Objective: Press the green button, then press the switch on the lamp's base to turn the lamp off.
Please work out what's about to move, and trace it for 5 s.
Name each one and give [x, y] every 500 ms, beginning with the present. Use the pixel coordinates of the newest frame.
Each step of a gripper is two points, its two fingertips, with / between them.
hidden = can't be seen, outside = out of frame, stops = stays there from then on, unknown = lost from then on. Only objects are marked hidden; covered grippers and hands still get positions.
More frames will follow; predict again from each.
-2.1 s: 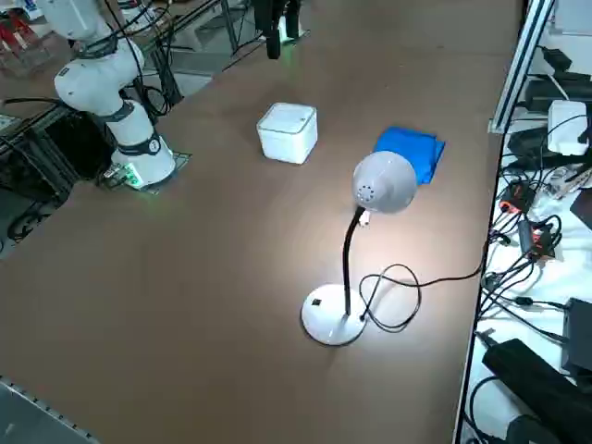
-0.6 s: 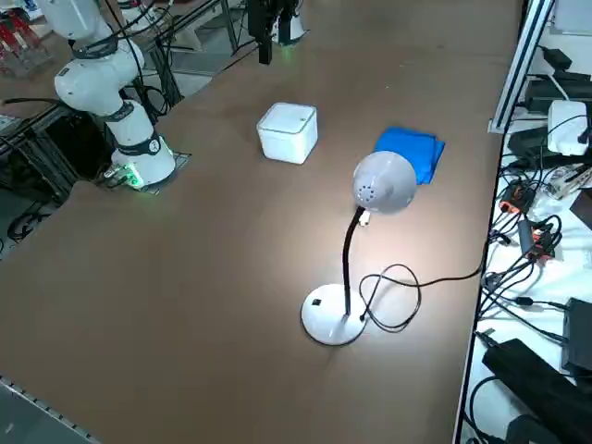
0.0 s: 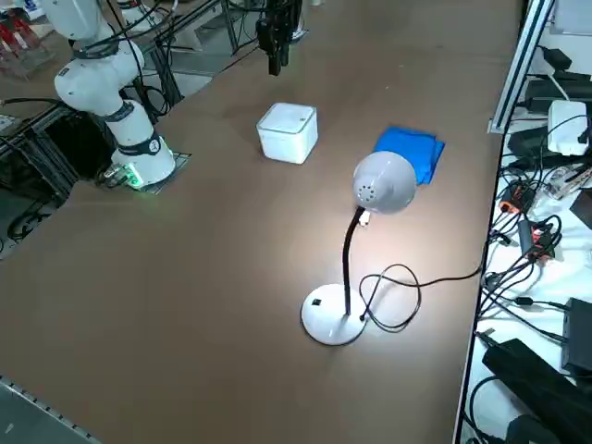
gripper: [275, 72]/[282, 66] [278, 70]/[278, 70] [294, 82]/[294, 82] [342, 134]/[342, 133] [368, 169]/[368, 169] [373, 189]/[374, 189] [371, 195]/[371, 195] stops

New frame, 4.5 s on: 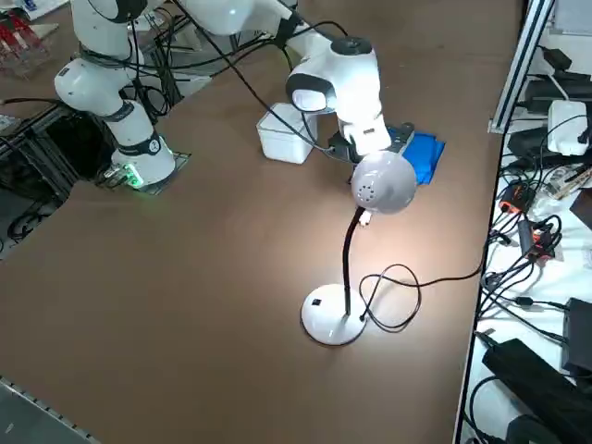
gripper: [372, 199]/[372, 199] [372, 199]/[372, 198] [368, 196]/[368, 196] [374, 182]/[375, 182] [360, 147]/[361, 146] [316, 152]/[316, 152] [291, 194]/[291, 194] [281, 245]/[281, 244] [289, 289]/[289, 288] [297, 294]/[298, 294] [304, 292]/[304, 291]

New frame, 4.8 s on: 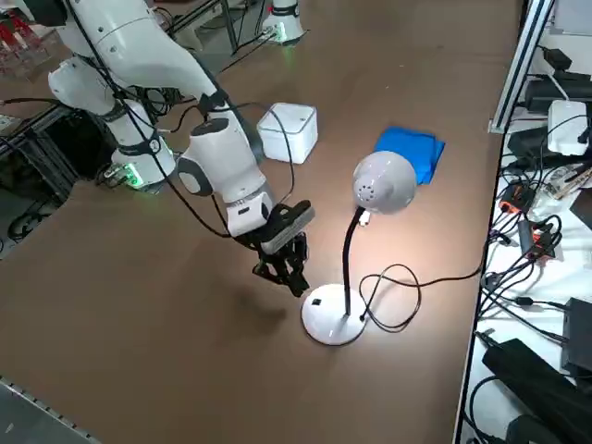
gripper: [301, 294]/[302, 293] [310, 289]/[310, 288] [316, 297]/[316, 296] [316, 298]/[316, 297] [316, 299]/[316, 298] [316, 299]/[316, 298] [315, 300]/[316, 299] [316, 299]/[316, 299] [312, 292]/[312, 291] [284, 249]/[284, 249] [251, 194]/[253, 192]

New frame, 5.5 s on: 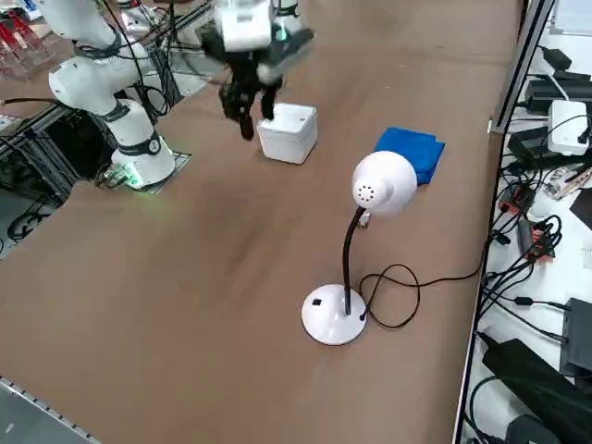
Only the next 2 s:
gripper: [249, 138]/[268, 122] [276, 69]/[296, 48] [289, 62]/[304, 42] [277, 53]/[293, 33] [262, 53]/[281, 33]

